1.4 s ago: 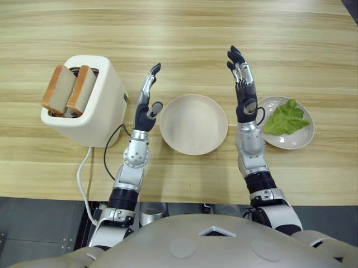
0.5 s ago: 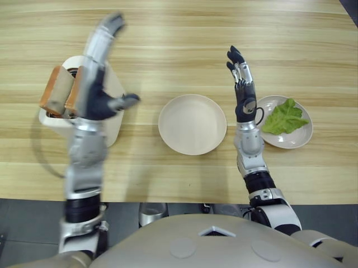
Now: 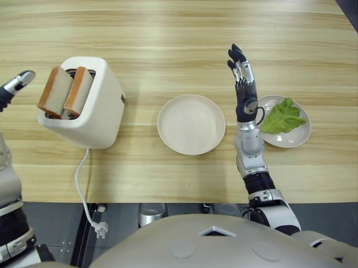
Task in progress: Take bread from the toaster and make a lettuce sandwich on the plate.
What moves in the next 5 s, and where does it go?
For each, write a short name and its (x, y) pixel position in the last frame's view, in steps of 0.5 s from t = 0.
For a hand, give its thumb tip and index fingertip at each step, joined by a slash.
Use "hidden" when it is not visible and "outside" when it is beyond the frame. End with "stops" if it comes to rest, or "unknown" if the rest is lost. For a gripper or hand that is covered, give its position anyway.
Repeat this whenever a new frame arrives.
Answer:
slice of bread: (56, 93) (59, 84) (62, 74) (65, 68) (138, 40) (195, 68) (201, 108) (201, 118) (197, 122) stops
green lettuce leaf: (283, 118) (283, 118) (284, 119) (283, 118) (287, 120) (287, 119) (286, 117) (287, 117) (286, 117) (282, 108) (278, 99)
glossy grey plate: (281, 121) (282, 122) (282, 122) (281, 121) (285, 123) (285, 122) (284, 121) (285, 121) (285, 119) (289, 118) (292, 116)
left robot hand: (34, 74)/(0, 42) (45, 71)/(19, 45) (56, 68)/(39, 49) (64, 66)/(52, 51) (128, 26)/(108, 19) (186, 55)/(172, 46) (198, 97)/(192, 88) (198, 107)/(193, 99) (194, 101)/(190, 95) (185, 77)/(178, 72) (177, 54)/(165, 49)
right robot hand: (248, 105)/(234, 45) (246, 105)/(231, 46) (244, 105)/(229, 47) (242, 106)/(226, 50) (288, 99)/(299, 46) (309, 112)/(336, 71) (284, 127)/(299, 92) (279, 137)/(290, 106) (283, 136)/(294, 116) (286, 120)/(291, 104) (288, 105)/(288, 91)

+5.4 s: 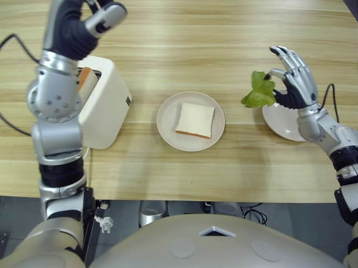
slice of bread: (81, 93) (82, 90) (81, 91) (81, 90) (81, 91) (81, 91) (77, 87) (58, 67) (38, 47) (76, 41) (179, 61)
green lettuce leaf: (260, 91) (227, 83) (180, 100) (175, 100) (186, 107) (196, 113) (196, 113) (196, 113) (197, 112) stops
left robot hand: (124, 9)/(103, 0) (41, 22)/(23, 26) (97, 79)/(72, 55) (100, 90)/(74, 68) (99, 91)/(73, 69) (98, 92)/(72, 69) (89, 87)/(63, 64) (63, 63)/(42, 43) (37, 38)/(20, 23) (71, 26)/(60, 15) (174, 39)/(170, 31)
right robot hand: (272, 92)/(266, 76) (241, 82)/(229, 66) (196, 101)/(180, 84) (185, 97)/(173, 85) (199, 107)/(192, 97) (212, 112)/(208, 99) (218, 102)/(214, 67) (220, 98)/(218, 60) (223, 94)/(222, 53) (232, 92)/(234, 47) (246, 93)/(252, 44)

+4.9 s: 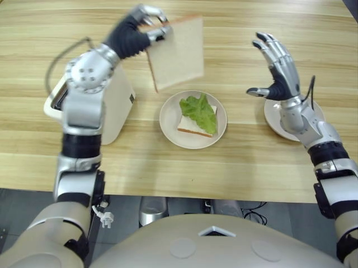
slice of bread: (197, 119) (198, 119) (198, 120) (198, 120) (198, 120) (199, 120) (200, 120) (200, 120) (201, 119) (200, 116) (200, 104)
slice of bread: (175, 53) (192, 93) (198, 104) (200, 107) (202, 110) (201, 110) (201, 110) (203, 109) (204, 107) (203, 105) (202, 93)
green lettuce leaf: (199, 112) (200, 113) (199, 113) (198, 113) (198, 113) (198, 113) (199, 112) (200, 111) (202, 110) (200, 107) (200, 96)
beige plate: (193, 119) (194, 120) (194, 120) (194, 121) (195, 121) (195, 122) (196, 121) (197, 120) (198, 119) (197, 115) (197, 102)
glossy grey plate: (295, 116) (296, 117) (297, 118) (298, 118) (298, 119) (299, 120) (300, 120) (301, 121) (301, 122) (300, 121) (297, 118)
left robot hand: (169, 30)/(166, 21) (191, 74)/(187, 69) (198, 86)/(193, 81) (201, 90)/(197, 85) (204, 92)/(199, 88) (207, 88)/(199, 88) (201, 85)/(194, 85) (188, 84)/(186, 81) (175, 83)/(178, 77) (178, 145)/(184, 139) (173, 132)/(178, 126)
right robot hand: (247, 92)/(253, 42) (245, 98)/(250, 52) (232, 115)/(231, 74) (217, 135)/(208, 99) (205, 151)/(189, 120) (203, 148)/(188, 120) (208, 144)/(196, 122) (216, 138)/(209, 124) (225, 132)/(222, 126) (217, 153)/(214, 149) (213, 140)/(208, 134)

